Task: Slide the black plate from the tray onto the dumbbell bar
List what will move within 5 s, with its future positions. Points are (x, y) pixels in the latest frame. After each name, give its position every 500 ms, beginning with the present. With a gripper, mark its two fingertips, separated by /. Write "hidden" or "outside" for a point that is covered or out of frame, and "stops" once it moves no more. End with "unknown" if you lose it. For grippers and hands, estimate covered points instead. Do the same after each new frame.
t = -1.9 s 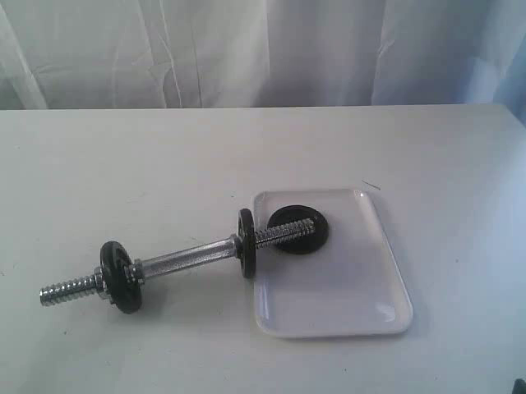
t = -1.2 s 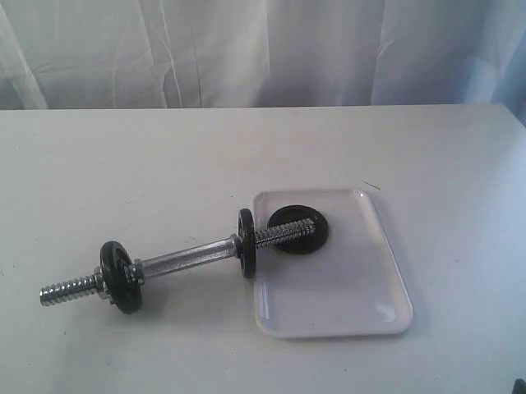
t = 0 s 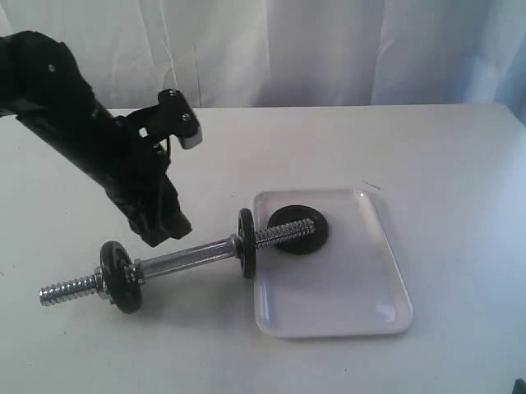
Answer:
chrome dumbbell with black weights: (182, 260) (182, 260) (182, 260) (182, 260) (184, 259) (186, 258) (188, 258) (191, 241) (178, 250) (159, 259) (152, 268)
robot's left gripper: (168, 200)/(186, 235) (199, 229)/(212, 266) (199, 243)/(212, 279) (199, 255)/(212, 288) (201, 265)/(209, 284) (207, 262)/(215, 280) (211, 260)/(220, 278) (212, 240)/(221, 258) (198, 244)/(208, 264) (178, 253)/(188, 275) (169, 263)/(179, 286)

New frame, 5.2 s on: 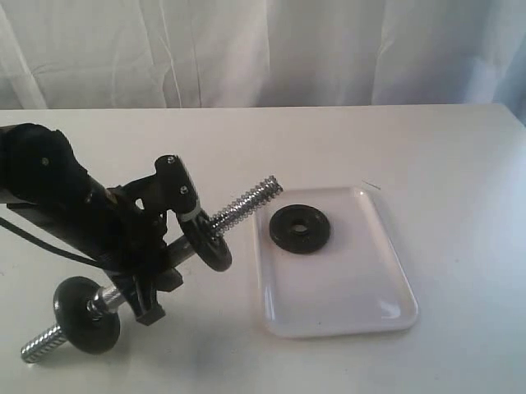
chrome dumbbell with black weights: (150, 272) (150, 271) (149, 271) (148, 270) (139, 273) stops
robot's left gripper: (170, 261)/(180, 283) (170, 259)/(181, 281) (171, 259)/(181, 281) (167, 259)/(177, 282) (158, 261)/(168, 283) stops
robot's right gripper: outside (417, 119)/(425, 118) (321, 184)/(383, 168) (280, 179)/(334, 165) (284, 167)/(339, 154) (272, 222)/(319, 194) (273, 231)/(316, 195) (276, 245)/(318, 210) (267, 246)/(307, 208) (272, 253)/(312, 215) (277, 261)/(316, 222)

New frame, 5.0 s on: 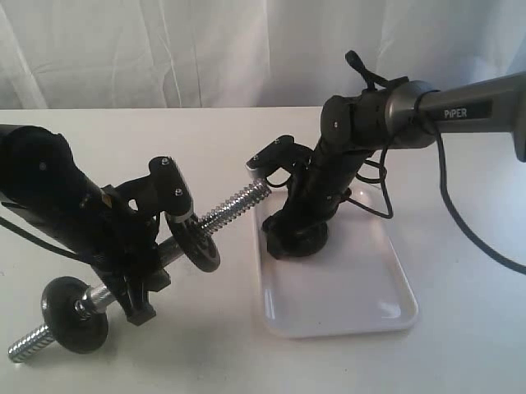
black weight plate: (298, 231) (297, 231) (297, 231) (305, 235) (317, 247) (319, 205) (314, 179) (300, 179) (285, 179) (274, 182) (266, 187)
robot's right gripper: (277, 261)/(316, 222) (278, 262)/(317, 223) (278, 257)/(320, 226) (284, 258)/(331, 232) (287, 256)/(338, 249) (292, 207)/(337, 220) (289, 178)/(326, 205) (280, 151)/(314, 183) (256, 165)/(291, 195) (248, 167)/(282, 195) (247, 170)/(280, 199)

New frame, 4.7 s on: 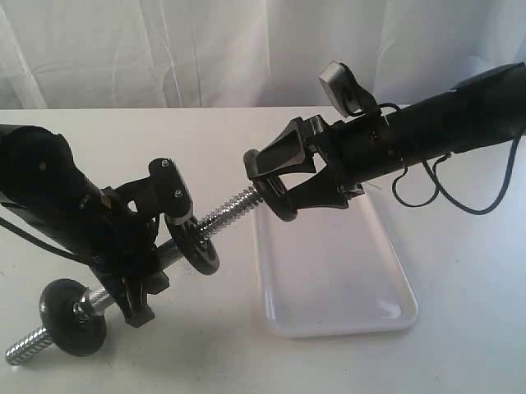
black weight plate: (270, 185) (263, 188) (259, 191) (250, 196) (246, 198) (245, 198) (245, 199) (237, 213) (220, 231) (205, 237) (202, 219)
robot's right gripper: (247, 171)/(281, 200) (241, 173)/(275, 201) (232, 179)/(268, 205) (219, 189)/(256, 213) (218, 188)/(255, 209) (218, 189)/(255, 209) (218, 189)/(254, 208) (215, 185)/(253, 203) (253, 123)/(285, 146) (274, 110)/(275, 111) (331, 75)/(331, 75)

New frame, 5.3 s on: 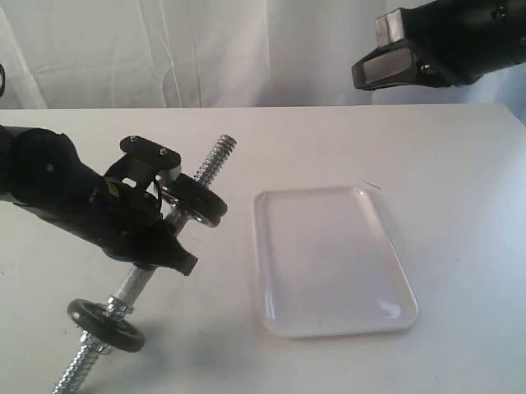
chrome dumbbell with black weights: (149, 264) (162, 264) (173, 262) (179, 258) (182, 254) (184, 254) (184, 256) (185, 259) (184, 262) (193, 262) (195, 262)
robot's left gripper: (162, 244)/(184, 254) (175, 240)/(198, 241) (183, 238)/(206, 233) (186, 240)/(208, 232) (188, 238)/(210, 229) (189, 238)/(211, 229) (190, 243)/(212, 234) (191, 247)/(213, 238) (190, 252)/(212, 243) (185, 250)/(221, 236) (185, 242)/(221, 227)
robot's right gripper: (355, 78)/(355, 78) (398, 96)/(398, 96) (430, 139)/(430, 139) (429, 167)/(429, 167) (427, 174)/(427, 174) (427, 175)/(427, 175) (427, 176)/(427, 176) (425, 183)/(425, 183) (424, 190)/(424, 190) (423, 196)/(424, 196) (427, 198)/(427, 198)

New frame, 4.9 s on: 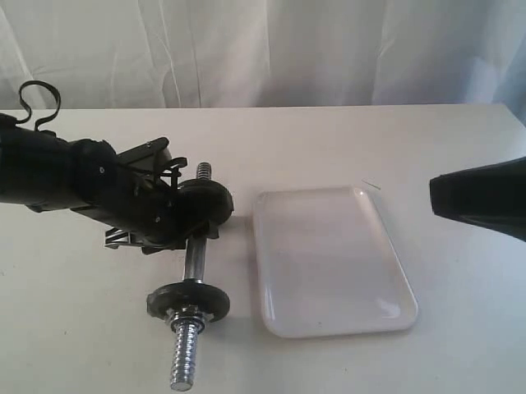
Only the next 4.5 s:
chrome dumbbell with black weights: (196, 262) (193, 262) (193, 262) (188, 262) stops
robot's left gripper: (185, 246)/(221, 231) (185, 239)/(221, 224) (185, 239)/(221, 224) (160, 219)/(197, 204) (170, 225)/(173, 224) (169, 235)/(172, 234) (125, 168)/(129, 168) outside outside outside
robot's right gripper: (427, 198)/(427, 198) (427, 200)/(427, 200) (427, 201)/(427, 201) (427, 201)/(427, 201) (426, 204)/(427, 204) (426, 205)/(427, 205) (455, 227)/(455, 227) (503, 260)/(503, 260) (500, 265)/(500, 265) (500, 264)/(500, 264)

